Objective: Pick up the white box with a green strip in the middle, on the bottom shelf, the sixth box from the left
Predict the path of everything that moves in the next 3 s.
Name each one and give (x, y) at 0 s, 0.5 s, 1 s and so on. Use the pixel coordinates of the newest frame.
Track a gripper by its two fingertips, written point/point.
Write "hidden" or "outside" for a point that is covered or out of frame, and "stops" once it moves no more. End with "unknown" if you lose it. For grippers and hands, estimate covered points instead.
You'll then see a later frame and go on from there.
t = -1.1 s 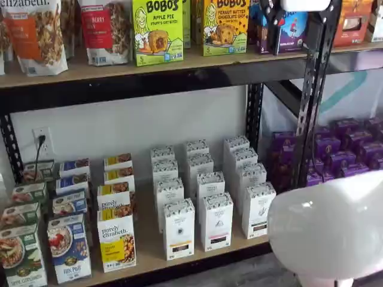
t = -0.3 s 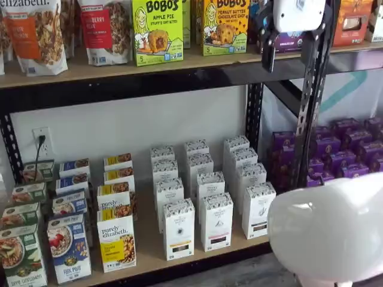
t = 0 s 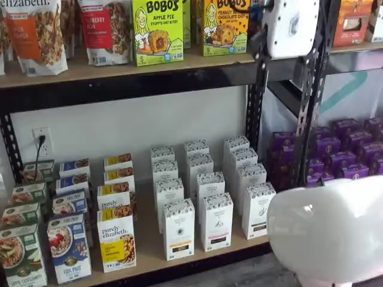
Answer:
gripper: (262, 87)/(296, 83) (255, 130)/(285, 125) (251, 167)/(278, 160) (247, 185)/(273, 178) (245, 203)/(270, 196) (245, 210)/(268, 203) (243, 213)/(265, 205)

